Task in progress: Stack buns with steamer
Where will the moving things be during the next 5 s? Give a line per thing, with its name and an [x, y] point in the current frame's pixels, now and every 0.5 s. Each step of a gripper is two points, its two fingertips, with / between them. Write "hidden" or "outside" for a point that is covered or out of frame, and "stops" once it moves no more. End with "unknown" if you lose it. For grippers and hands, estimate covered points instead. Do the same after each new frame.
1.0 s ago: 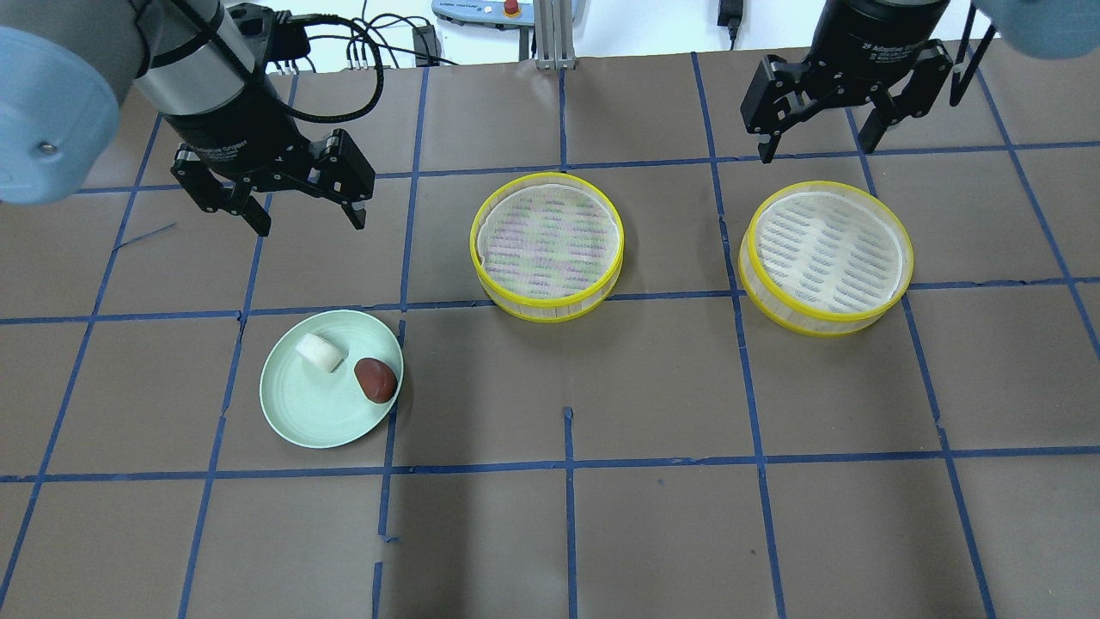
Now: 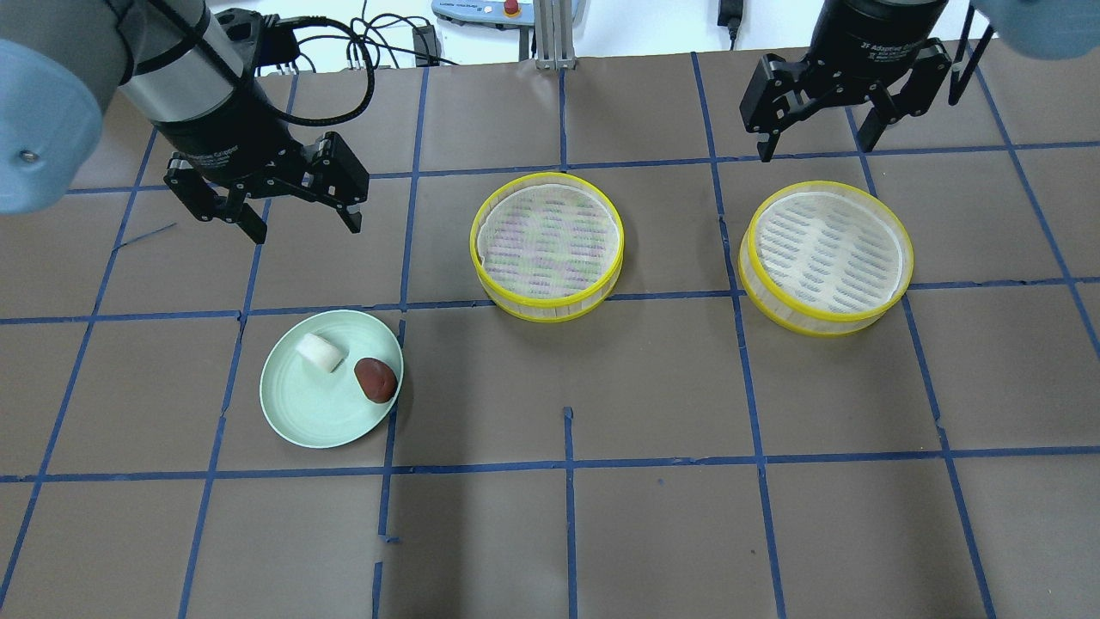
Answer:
white bun: [318, 351] [318, 351] [318, 351] [318, 351] [318, 351] [317, 348] [361, 323] [440, 282] [519, 242] [542, 237] [543, 245]
yellow-rimmed steamer basket: [825, 258] [825, 258] [825, 258] [825, 258] [825, 258] [825, 258] [826, 257] [827, 256] [828, 255] [816, 229] [797, 193]
robot's left gripper: [264, 251]/[348, 239] [270, 288]/[342, 271] [306, 335]/[369, 317] [300, 338]/[362, 326] [283, 351]/[346, 343] [302, 352]/[332, 348] [318, 306]/[328, 304] [374, 235]/[383, 232] [505, 229]/[510, 226] [529, 242]/[562, 219] [469, 242]/[526, 216]
robot's right gripper: [766, 156]/[857, 147] [771, 150]/[863, 141] [775, 150]/[864, 141] [815, 161]/[901, 155] [915, 186]/[995, 176] [912, 210]/[981, 199] [891, 228]/[955, 220] [886, 250]/[941, 245] [900, 248]/[912, 247] [914, 224]/[920, 223] [895, 184]/[901, 183]

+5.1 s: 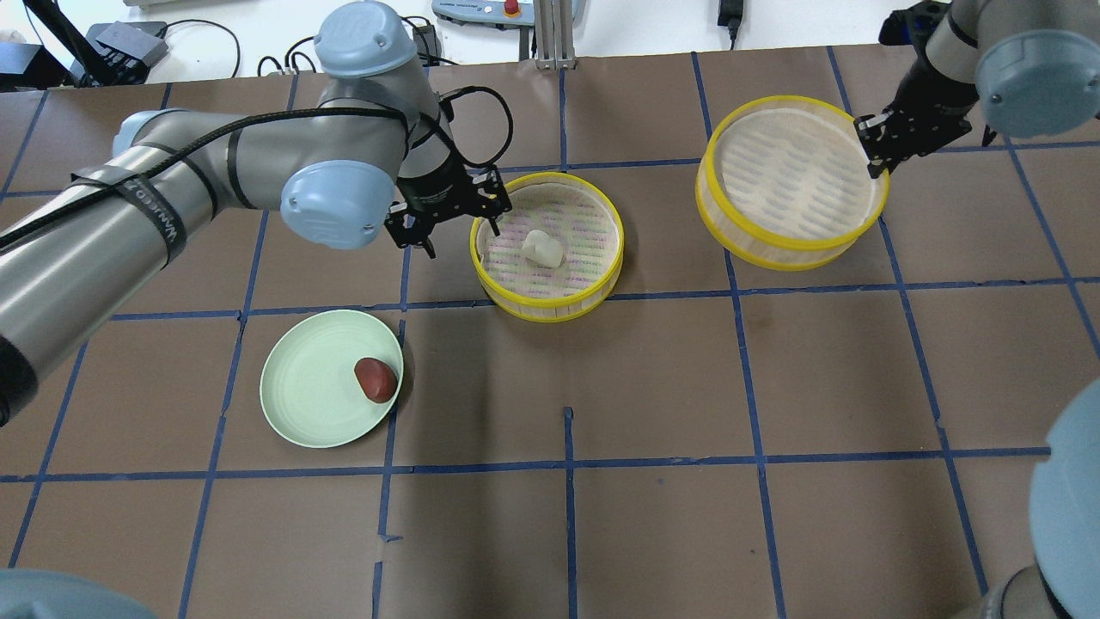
brown bun: [375, 380] [373, 381] [371, 382] [369, 376] [365, 321] [362, 266] [382, 218] [452, 191] [476, 204] [500, 216] [511, 222]
yellow-rimmed steamer basket: [792, 182] [710, 191] [627, 200] [556, 209] [551, 213] [547, 217] stops
robot's left gripper: [437, 253]/[497, 231] [350, 323]/[408, 311] [331, 365]/[388, 355] [346, 376]/[383, 370] [356, 348]/[362, 347] [341, 266]/[347, 264] [363, 201]/[369, 198] [442, 180]/[447, 176] [495, 187]/[499, 183] [478, 202]/[518, 169] [398, 181]/[471, 152]
robot's right gripper: [873, 172]/[879, 172] [751, 160]/[757, 160] [674, 194]/[680, 195] [636, 219]/[641, 220] [625, 232]/[630, 233] [623, 233]/[628, 235] [621, 235]/[626, 237] [620, 240]/[626, 242] [623, 217]/[678, 223] [724, 168]/[800, 168] [759, 159]/[849, 154]

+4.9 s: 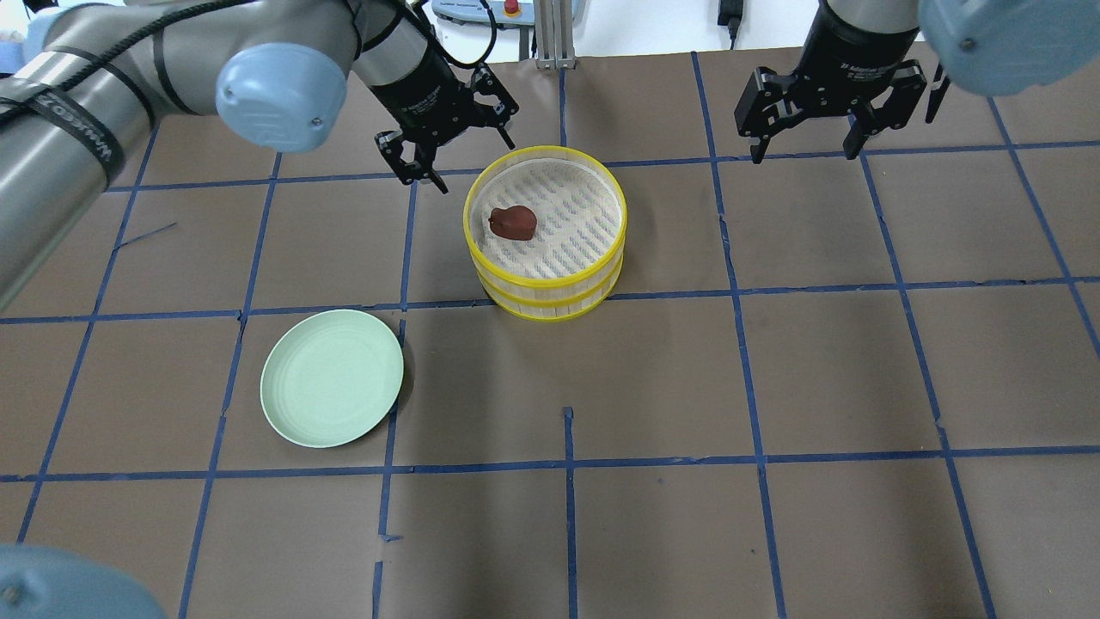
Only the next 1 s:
robot's left gripper: [429, 184]/[494, 147] [322, 206]/[407, 198] [267, 251]/[358, 248]
robot's right gripper: [760, 157]/[848, 152] [754, 172]/[845, 166] [751, 184]/[842, 178]

